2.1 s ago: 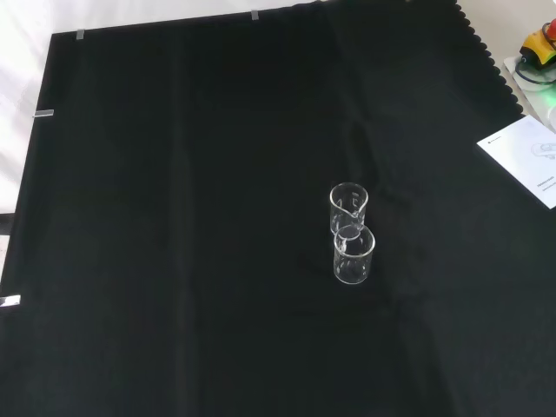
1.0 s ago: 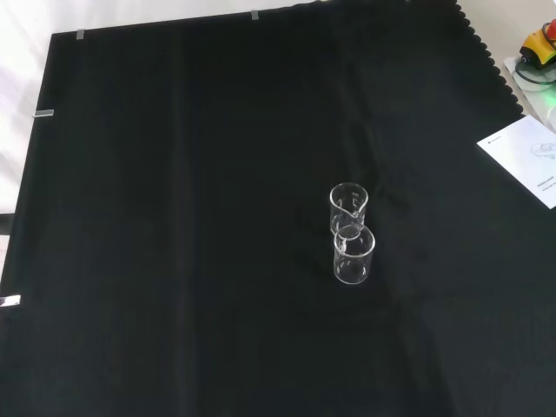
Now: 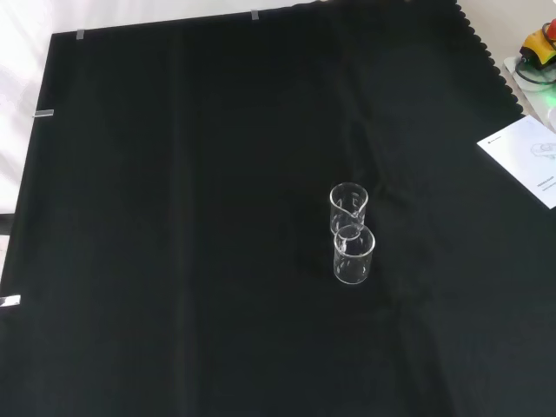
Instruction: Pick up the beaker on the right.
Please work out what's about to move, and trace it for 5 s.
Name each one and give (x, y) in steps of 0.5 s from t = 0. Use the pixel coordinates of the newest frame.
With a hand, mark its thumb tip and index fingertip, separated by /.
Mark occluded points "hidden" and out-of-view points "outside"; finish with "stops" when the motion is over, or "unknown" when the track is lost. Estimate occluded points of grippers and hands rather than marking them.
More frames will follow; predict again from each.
black and white robot hand: outside outside outside outside (385, 16)/(315, 0) (386, 28)/(315, 0) (386, 43)/(314, 3) (382, 56)/(312, 9) (378, 70)/(308, 24) (377, 85)/(305, 43) (381, 105)/(307, 71)

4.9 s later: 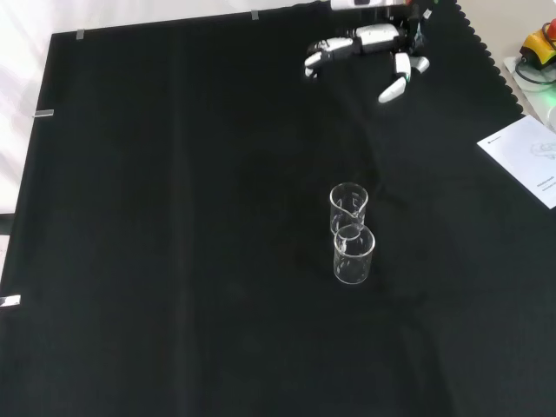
black and white robot hand: (380, 102)/(307, 66) (384, 117)/(310, 89) (388, 130)/(311, 109) (386, 134)/(309, 115) (384, 138)/(306, 121) (383, 144)/(304, 128) (384, 148)/(305, 134) (383, 148)/(304, 134) (385, 149)/(306, 137) (387, 150)/(308, 142) (389, 151)/(310, 146)

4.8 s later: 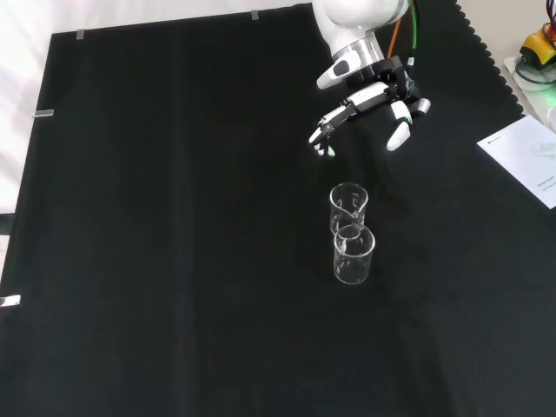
black and white robot hand: (388, 150)/(310, 144) (390, 151)/(311, 149) (394, 156)/(313, 159) (397, 159)/(316, 166) (400, 155)/(318, 167) (401, 157)/(318, 170) (393, 159)/(310, 172) (387, 163)/(303, 175) (387, 169)/(304, 183) stops

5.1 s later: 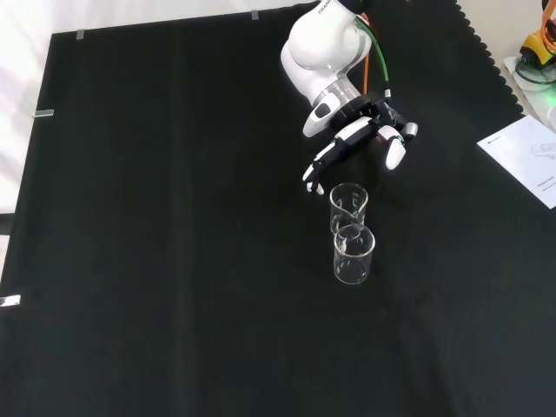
black and white robot hand: (388, 169)/(304, 182) (389, 173)/(303, 184) (388, 174)/(302, 185) (385, 176)/(301, 186) (382, 178)/(296, 187) (379, 178)/(293, 186) (377, 181)/(291, 184) (377, 185)/(292, 188) (378, 187)/(293, 189) (381, 189)/(296, 189) (390, 191)/(306, 192)

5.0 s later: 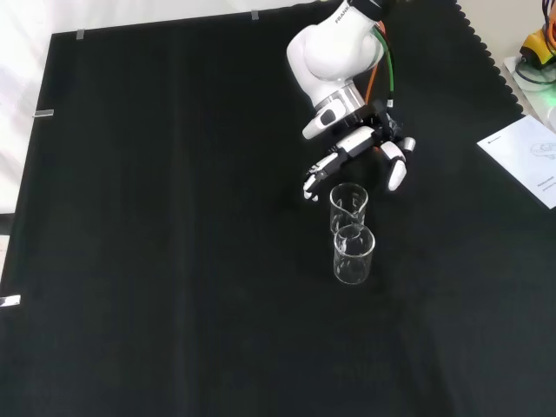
clear glass beaker: (348, 210) (348, 210) (350, 213) (352, 214) (354, 212) (357, 211) (358, 209) (357, 208) (356, 205) (354, 200) (352, 190)
black and white robot hand: (390, 191)/(306, 192) (396, 200)/(313, 202) (400, 206)/(314, 209) (398, 211)/(316, 214) (392, 215)/(321, 218) (385, 217)/(325, 218) (381, 216)/(324, 214) (378, 215)/(321, 208) (376, 213)/(318, 202) (375, 209)/(316, 195) (374, 203)/(317, 186)

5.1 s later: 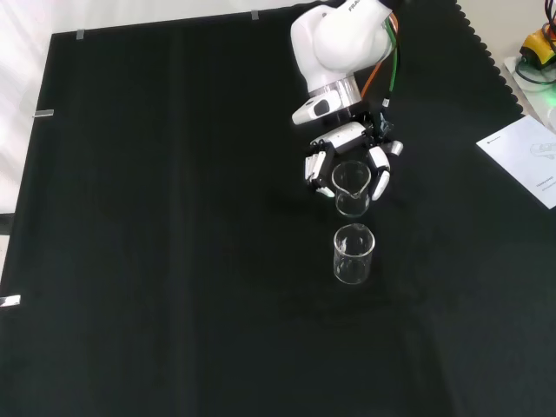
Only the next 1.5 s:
clear glass beaker: (352, 188) (350, 177) (352, 174) (355, 174)
black and white robot hand: (373, 201)/(317, 183) (371, 190)/(315, 173) (374, 187)/(317, 169) (377, 187)/(320, 169)

